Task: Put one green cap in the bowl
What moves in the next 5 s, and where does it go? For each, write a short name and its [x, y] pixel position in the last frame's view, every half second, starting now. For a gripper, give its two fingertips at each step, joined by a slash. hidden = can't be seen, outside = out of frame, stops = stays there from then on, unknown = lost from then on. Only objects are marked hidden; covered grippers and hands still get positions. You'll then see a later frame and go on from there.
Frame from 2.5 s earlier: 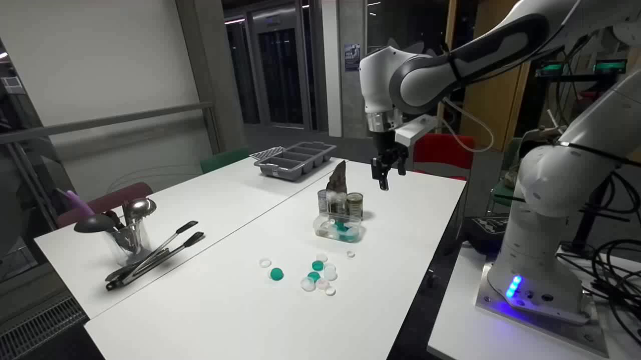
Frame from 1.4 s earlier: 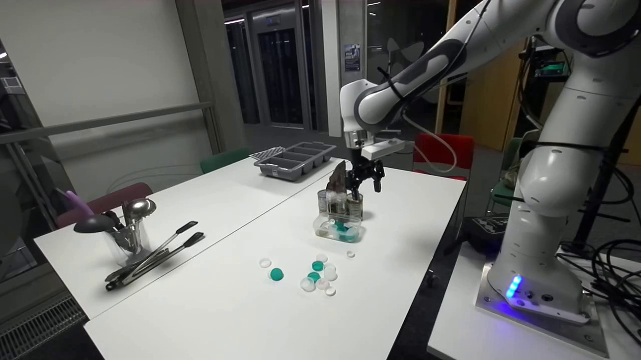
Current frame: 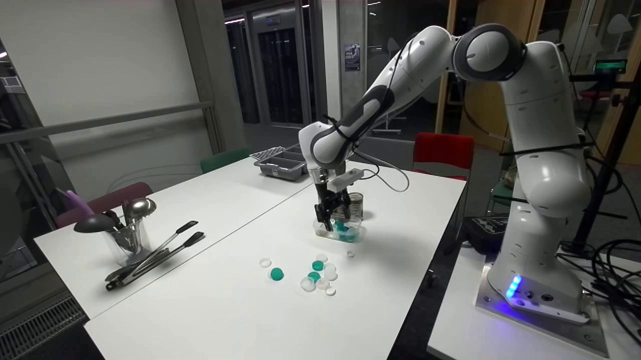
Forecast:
gripper: [348, 218]/[332, 231] [335, 228]/[321, 241] [333, 231]/[320, 244] [333, 240]/[320, 254] [330, 246]/[317, 261] [333, 247]/[321, 262] [334, 253]/[326, 263] [329, 258]/[328, 259] [328, 258]/[328, 258] [326, 257]/[326, 258] [328, 252]/[320, 261]

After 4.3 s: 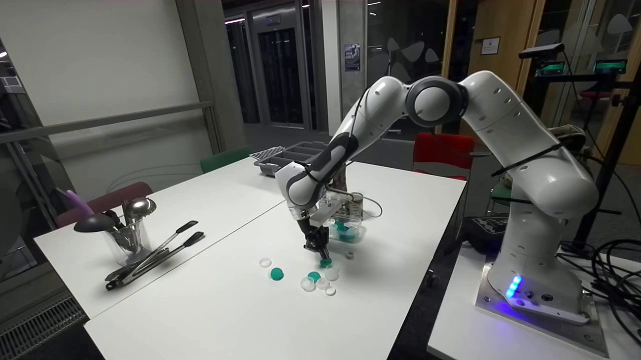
green cap: [325, 263] [325, 263] [325, 263] [325, 263] [325, 263] [326, 262] [326, 260] [326, 257] [330, 247] [348, 230] [359, 216]
gripper: [327, 258]/[327, 258] [327, 254]/[322, 260] [329, 249]/[318, 262] [330, 251]/[321, 261] [333, 252]/[326, 261] [331, 257]/[330, 257] [329, 255]/[329, 256] [330, 252]/[330, 252] [334, 244]/[334, 244] [353, 226]/[353, 226] [366, 214]/[365, 214]

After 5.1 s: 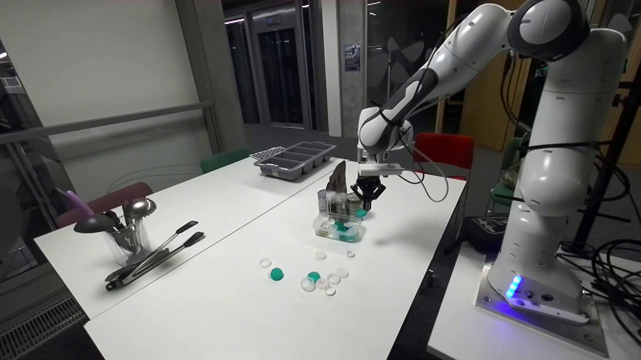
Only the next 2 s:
green cap: [361, 213] [359, 203] [349, 193] [343, 227] [343, 228]
gripper: [367, 210]/[366, 211] [364, 200]/[364, 200] [354, 191]/[354, 191] [355, 194]/[344, 194] [361, 208]/[340, 214]

